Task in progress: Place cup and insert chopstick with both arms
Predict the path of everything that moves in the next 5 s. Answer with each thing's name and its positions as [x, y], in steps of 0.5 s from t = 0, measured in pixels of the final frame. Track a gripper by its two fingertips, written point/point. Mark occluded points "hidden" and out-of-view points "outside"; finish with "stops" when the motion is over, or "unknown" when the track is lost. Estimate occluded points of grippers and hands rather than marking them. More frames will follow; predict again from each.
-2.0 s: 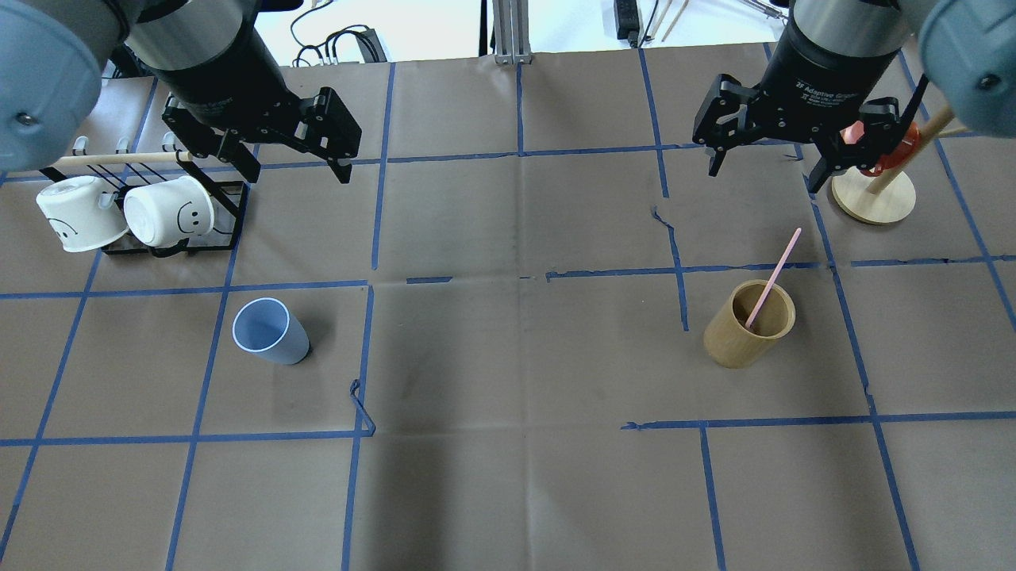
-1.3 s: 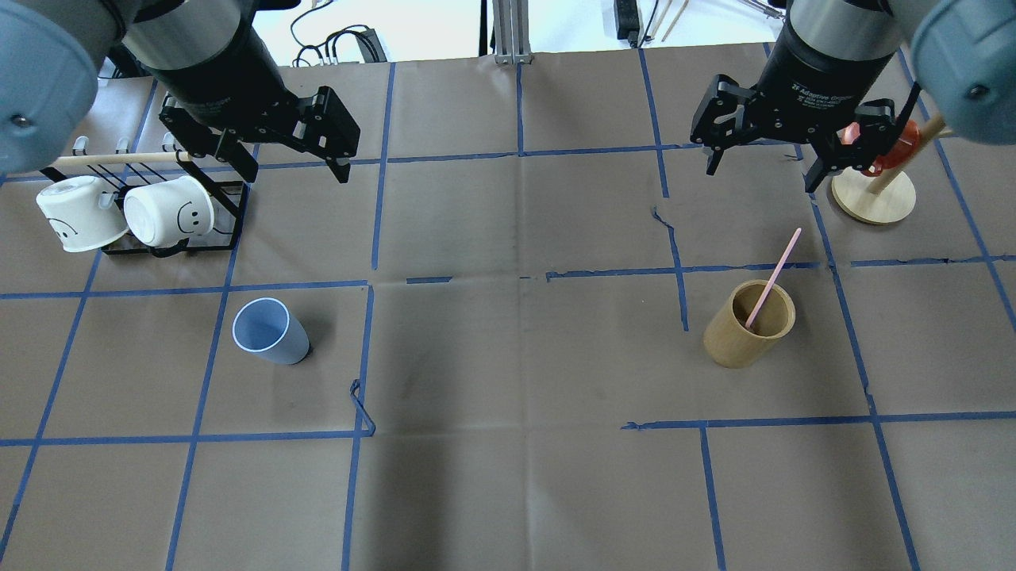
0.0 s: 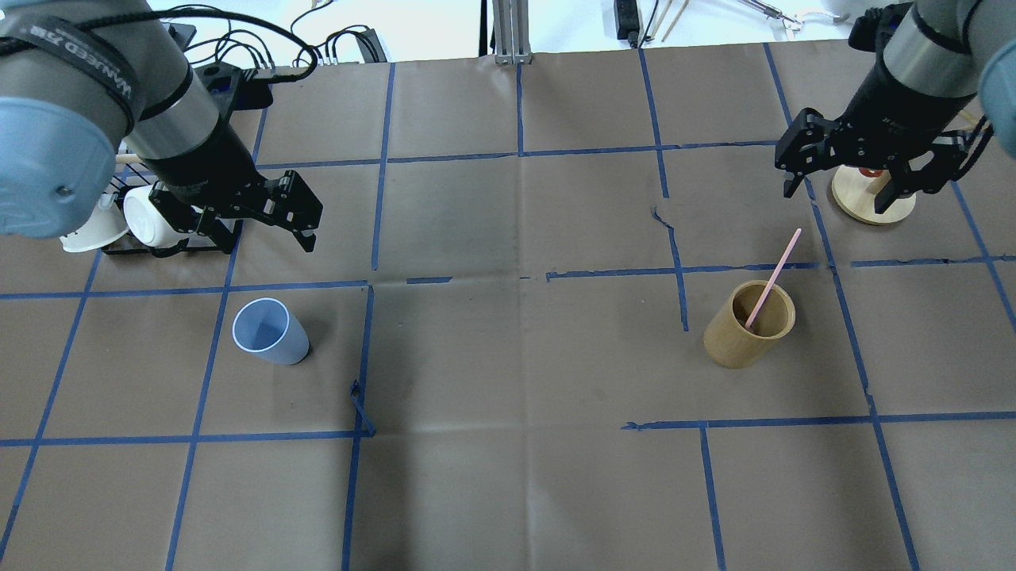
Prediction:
light blue cup: [271, 332] [271, 332] [271, 332] [282, 325] [292, 319] [417, 292] [502, 273] [527, 268] [535, 266] stops
pink chopstick: [768, 287] [768, 287] [768, 287] [769, 289] [770, 292] [778, 274] [816, 217] [802, 213] [780, 210] [755, 208] [703, 202]
robot's left gripper: [236, 247]/[310, 245] [249, 310]/[311, 311] [270, 335]/[309, 335] [291, 333]/[297, 333] [334, 301]/[337, 300] [441, 288]/[444, 288] [522, 270]/[525, 270] [547, 267]/[554, 266] [518, 259]/[571, 255] [461, 220]/[528, 216] [325, 192]/[403, 194]
robot's right gripper: [790, 192]/[874, 207] [762, 224]/[834, 239] [760, 238]/[829, 251] [766, 245]/[818, 255] [788, 253]/[793, 254] [804, 214]/[809, 215] [846, 143]/[852, 144] [826, 128]/[833, 128] [817, 135]/[823, 135] [802, 133]/[808, 134] [723, 132]/[728, 133]

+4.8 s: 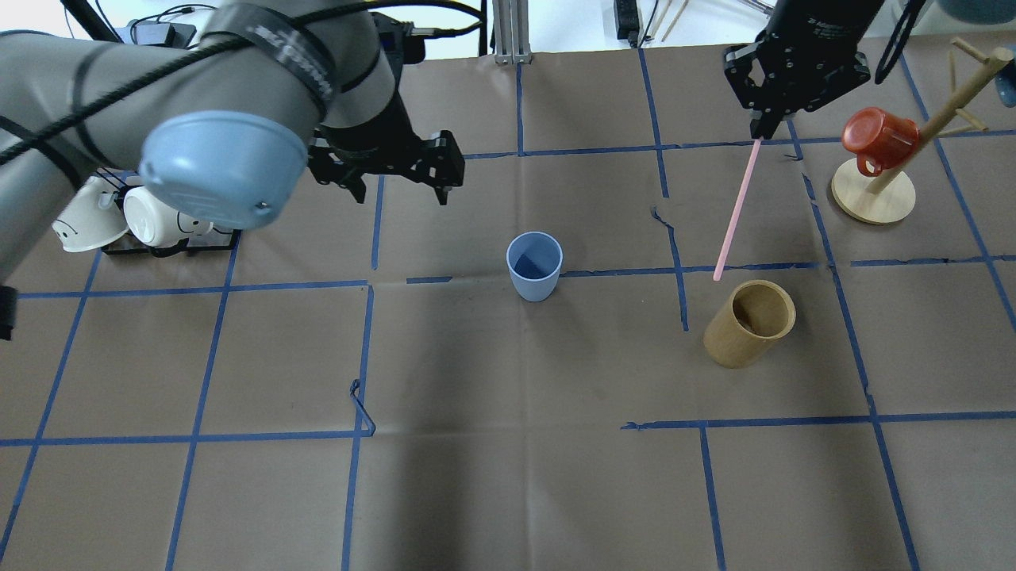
pink chopstick: [738, 206] [634, 193] [554, 187] [534, 193] [544, 216] [540, 222] stops
robot's left gripper: [370, 197]/[444, 198] [283, 188]/[365, 192] [277, 189]/[360, 194] stops
robot's right gripper: [758, 133]/[764, 133] [651, 129]/[656, 129] [559, 115]/[564, 116] [546, 134]/[551, 135] [552, 153]/[557, 153] [548, 162]/[552, 162] [547, 174]/[551, 175] [528, 165]/[563, 172] [562, 125]/[635, 136] [676, 161]/[761, 170] [704, 205]/[793, 214]

